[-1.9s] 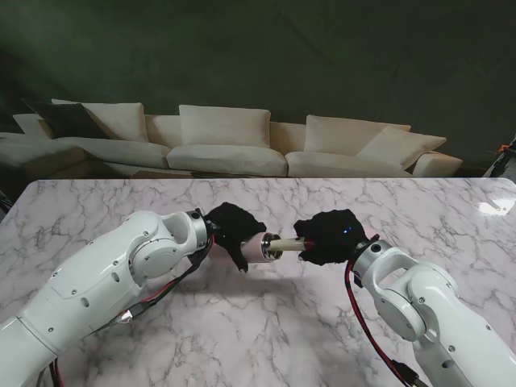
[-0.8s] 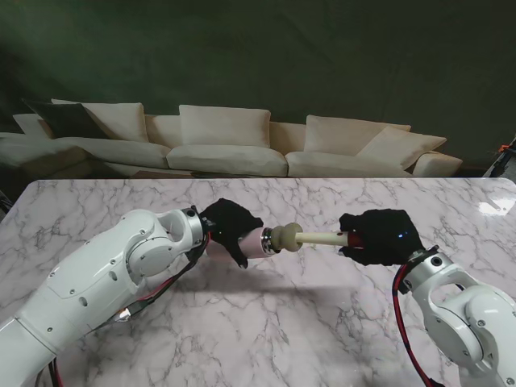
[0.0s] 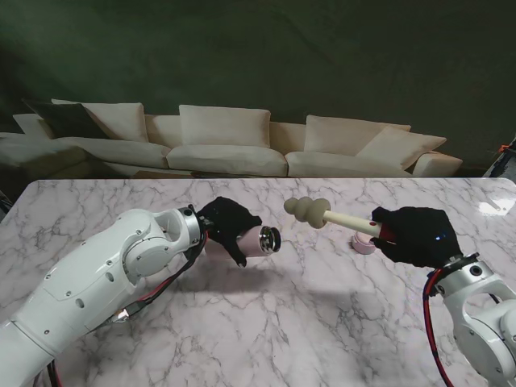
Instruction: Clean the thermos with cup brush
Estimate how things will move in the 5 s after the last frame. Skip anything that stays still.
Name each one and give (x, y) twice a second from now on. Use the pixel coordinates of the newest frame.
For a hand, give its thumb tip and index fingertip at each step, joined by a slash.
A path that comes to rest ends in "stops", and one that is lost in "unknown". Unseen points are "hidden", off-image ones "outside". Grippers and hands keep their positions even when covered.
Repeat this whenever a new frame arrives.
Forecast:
sponge cup brush with cream and red handle: (346, 221) (360, 229) (356, 257) (351, 268) (357, 269) (355, 274) stops
right black-gloved robot hand: (373, 241)/(373, 216) (385, 250)/(385, 228) (377, 275)/(376, 255) (373, 288)/(370, 268) (368, 292)/(373, 263) (368, 266)/(375, 236) (360, 252)/(361, 218) (354, 244)/(350, 206) (355, 252)/(353, 214) (357, 252)/(353, 221) (358, 252)/(354, 224)

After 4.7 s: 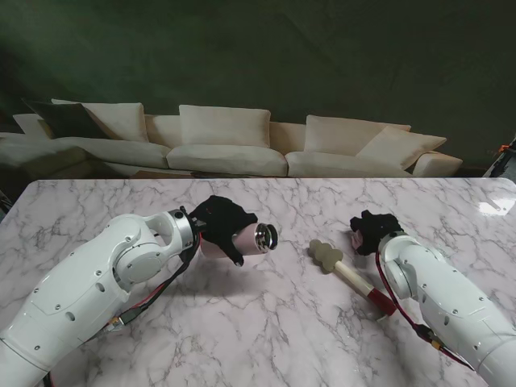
pink thermos bottle: (239, 242) (239, 242) (239, 242) (241, 242) (248, 242) stops
pink thermos lid: (364, 239) (367, 239) (368, 235) (357, 225) (327, 223) (303, 228) (295, 228) (293, 231) (290, 233) (287, 234) (285, 232)
left black-gloved robot hand: (239, 264)/(256, 221) (239, 264)/(256, 221) (240, 264)/(256, 221) (243, 264)/(258, 221) (250, 264)/(265, 220) (256, 264)/(270, 219) stops
right black-gloved robot hand: (358, 252)/(353, 223) (357, 253)/(355, 225) (357, 248)/(357, 222) (344, 235)/(348, 211) (314, 231)/(318, 207) (290, 236)/(294, 212) (281, 235)/(287, 212) (279, 239)/(285, 215) (276, 240)/(283, 216) (273, 237)/(280, 216) (271, 225)/(277, 211)

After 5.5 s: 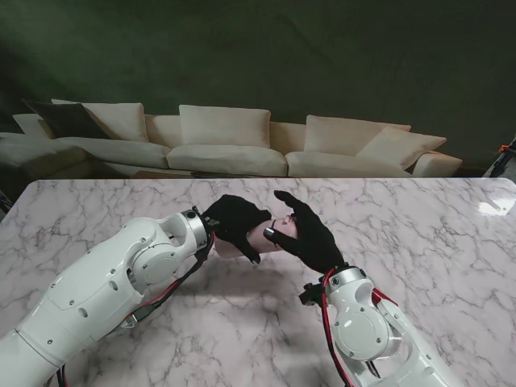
pink thermos lid: (288, 232) (287, 233) (287, 235) (289, 237) (289, 238) (287, 238) (289, 237) (290, 238) stops
right black-gloved robot hand: (266, 232)/(276, 193) (304, 238)/(292, 195) (330, 243)/(294, 209) (311, 250)/(284, 213) (296, 251)/(287, 217) (285, 248)/(298, 220) (291, 257)/(291, 205) (300, 256)/(286, 211) (284, 253)/(289, 223) (288, 263)/(283, 223) (291, 271)/(278, 222)

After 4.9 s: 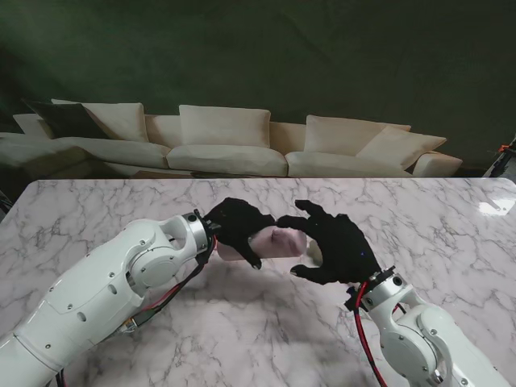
right black-gloved robot hand: (292, 272)/(278, 223) (285, 265)/(279, 221) (278, 258)/(281, 219) (275, 254)/(282, 221) (281, 260)/(281, 226) (289, 272)/(277, 227) (275, 259)/(282, 223) (277, 255)/(284, 215) (295, 273)/(292, 209) (293, 267)/(286, 217) (277, 261)/(297, 225)

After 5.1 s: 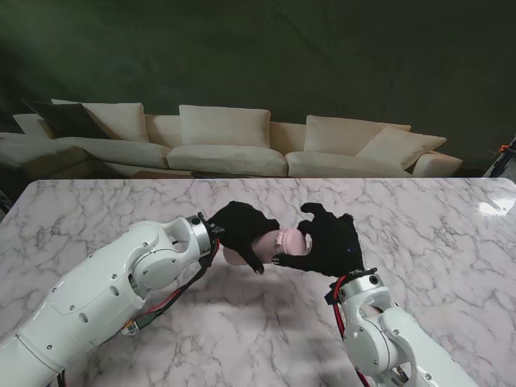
pink thermos bottle: (257, 248) (257, 248) (255, 245) (256, 248) (256, 248) (253, 246) (253, 247) (254, 249) (256, 249) (258, 245) (264, 232)
pink thermos lid: (291, 245) (292, 244) (288, 243) (289, 246) (289, 246) (287, 245) (287, 247) (287, 248) (284, 246) (287, 241) (284, 218)
left black-gloved robot hand: (260, 272)/(278, 227) (260, 272)/(278, 227) (258, 270)/(275, 225) (258, 273)/(277, 227) (258, 272)/(276, 227) (256, 270)/(273, 225) (255, 271)/(272, 226) (256, 273)/(275, 228) (257, 274)/(277, 228) (260, 269)/(277, 224) (269, 252)/(274, 207)
right black-gloved robot hand: (273, 260)/(299, 227) (272, 247)/(289, 213) (281, 259)/(289, 209) (272, 252)/(287, 219) (282, 249)/(294, 201) (306, 261)/(280, 213) (306, 259)/(269, 226) (290, 266)/(274, 226) (275, 267)/(279, 222) (279, 257)/(283, 211) (314, 247)/(321, 195)

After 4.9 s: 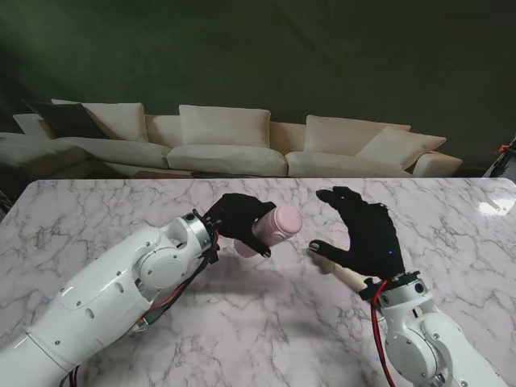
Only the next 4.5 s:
pink thermos bottle: (263, 234) (271, 225) (270, 239) (267, 240) (265, 239) (265, 239) (263, 241) stops
pink thermos lid: (285, 222) (280, 201) (276, 215) (271, 218) (266, 217) (265, 217) (265, 221) (259, 219) (257, 223) (261, 218)
left black-gloved robot hand: (267, 255)/(274, 208) (277, 239)/(275, 200) (275, 251)/(272, 214) (272, 252)/(267, 217) (268, 252)/(260, 219) (263, 253)/(256, 220) (248, 258)/(249, 222) (206, 244)/(210, 219) (207, 198)/(214, 164) (215, 205)/(218, 182)
right black-gloved robot hand: (311, 246)/(318, 193) (325, 250)/(335, 202) (327, 250)/(337, 205) (327, 250)/(337, 207) (326, 250)/(337, 207) (326, 248)/(337, 207) (330, 247)/(341, 205) (337, 235)/(350, 194) (318, 224)/(322, 180) (305, 217)/(308, 180)

